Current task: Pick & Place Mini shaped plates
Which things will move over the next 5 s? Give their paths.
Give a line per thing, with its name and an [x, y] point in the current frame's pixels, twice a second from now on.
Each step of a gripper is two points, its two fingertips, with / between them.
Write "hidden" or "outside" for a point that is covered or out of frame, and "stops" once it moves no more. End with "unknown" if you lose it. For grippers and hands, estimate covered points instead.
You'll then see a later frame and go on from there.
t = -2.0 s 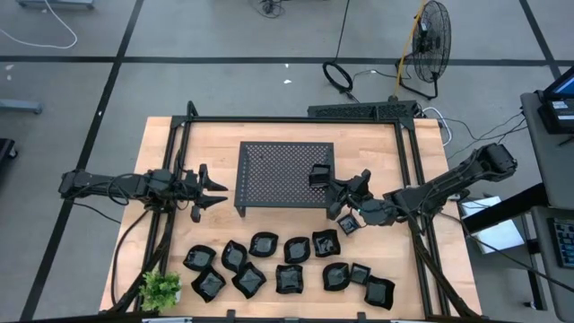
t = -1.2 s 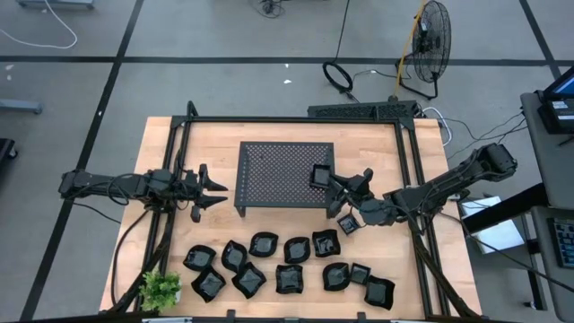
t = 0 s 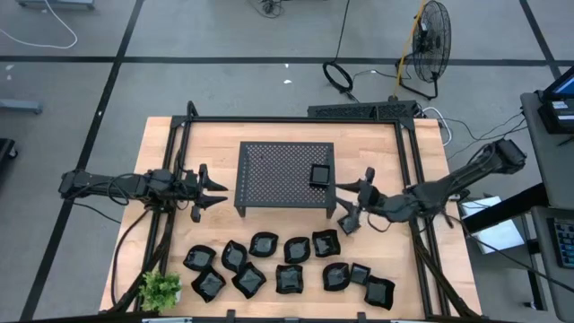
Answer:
small square black plate: [349, 223] [349, 223] [349, 223] [349, 223] [350, 225] [351, 227] [352, 227] [352, 227] [350, 222] [336, 199] [321, 180]
robot's right gripper: [331, 194]/[335, 185] [359, 221]/[360, 209] [348, 219]/[347, 208] [348, 223]/[347, 212] [350, 222]/[349, 215] [349, 221]/[349, 217] [350, 223]/[349, 217] [350, 223]/[350, 222] [349, 219]/[349, 219] [335, 199]/[335, 199] [318, 169]/[318, 169]

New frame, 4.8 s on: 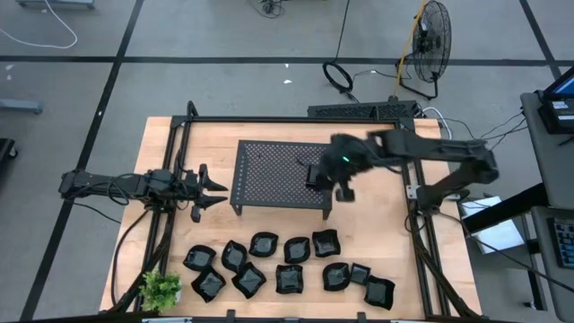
small square black plate: [324, 182] [316, 178] [314, 177] [313, 176] [311, 176] [309, 178] [307, 179] [306, 178] [307, 175] [315, 177] [322, 182]
robot's right gripper: [323, 174]/[323, 174] [316, 165]/[316, 165] [316, 165]/[316, 165] [315, 167]/[315, 163] [310, 166]/[310, 159] [309, 173]/[309, 165] [309, 170]/[309, 168] [309, 169]/[309, 169] [310, 165]/[310, 165] [318, 169]/[318, 169] [326, 172]/[326, 172]

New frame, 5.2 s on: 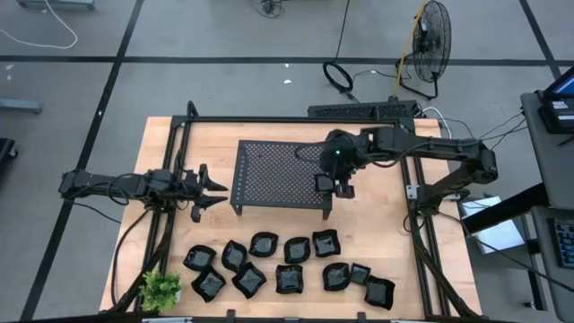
robot's right gripper: [327, 175]/[327, 175] [322, 176]/[322, 173] [327, 165]/[328, 157] [362, 134]/[368, 131] [377, 139]/[383, 137] [378, 140]/[384, 139] [379, 143]/[385, 141] [379, 147]/[385, 145] [378, 149]/[384, 146] [382, 148]/[382, 148] [379, 142]/[379, 142]

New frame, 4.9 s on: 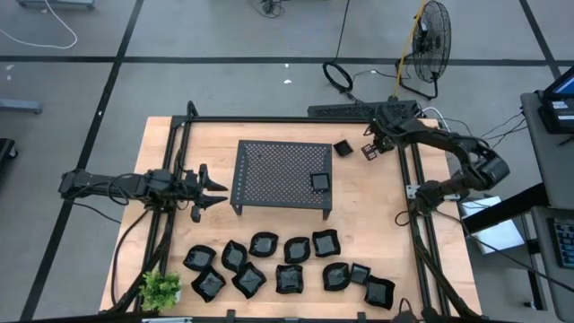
robot's right gripper: [380, 145]/[380, 145] [362, 134]/[362, 134] [333, 171]/[333, 171] [328, 183]/[328, 183] [328, 185]/[328, 182] [354, 147]/[359, 140] [352, 151]/[358, 147] [348, 150]/[354, 146] [349, 151]/[352, 150] [349, 145]/[349, 145] [342, 133]/[342, 133]

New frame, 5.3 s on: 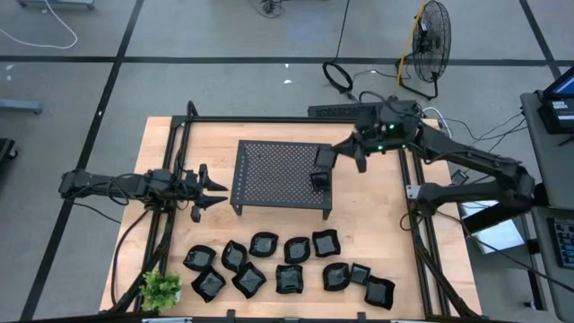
small square black plate: [326, 158] [324, 177] [322, 181] [324, 181] [326, 181] [327, 182] [334, 191] stops
robot's right gripper: [331, 148]/[331, 148] [325, 168]/[325, 168] [322, 168]/[322, 166] [322, 174]/[323, 168] [328, 175]/[330, 171] [326, 176]/[327, 172] [324, 180]/[325, 176] [346, 175]/[351, 169] [337, 184]/[343, 179] [332, 189]/[337, 184] [335, 191]/[338, 187]

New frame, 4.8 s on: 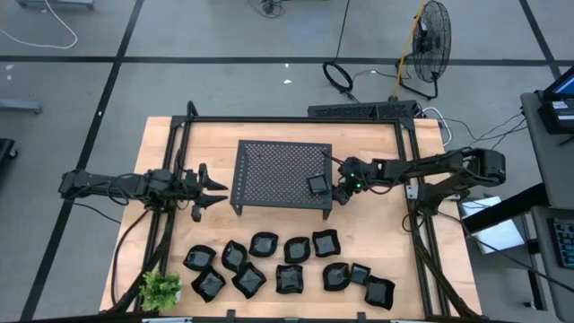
small square black plate: [329, 192] [330, 194] [333, 194] [342, 180] [337, 176] [329, 178] [320, 181] stops
robot's right gripper: [335, 190]/[340, 186] [335, 192]/[338, 190] [337, 191]/[337, 191] [346, 176]/[346, 176] [350, 157]/[350, 157] [333, 175]/[333, 175] [327, 175]/[327, 175] [327, 177]/[327, 176] [324, 181]/[328, 175] [321, 208]/[322, 200] [338, 254]/[340, 242]

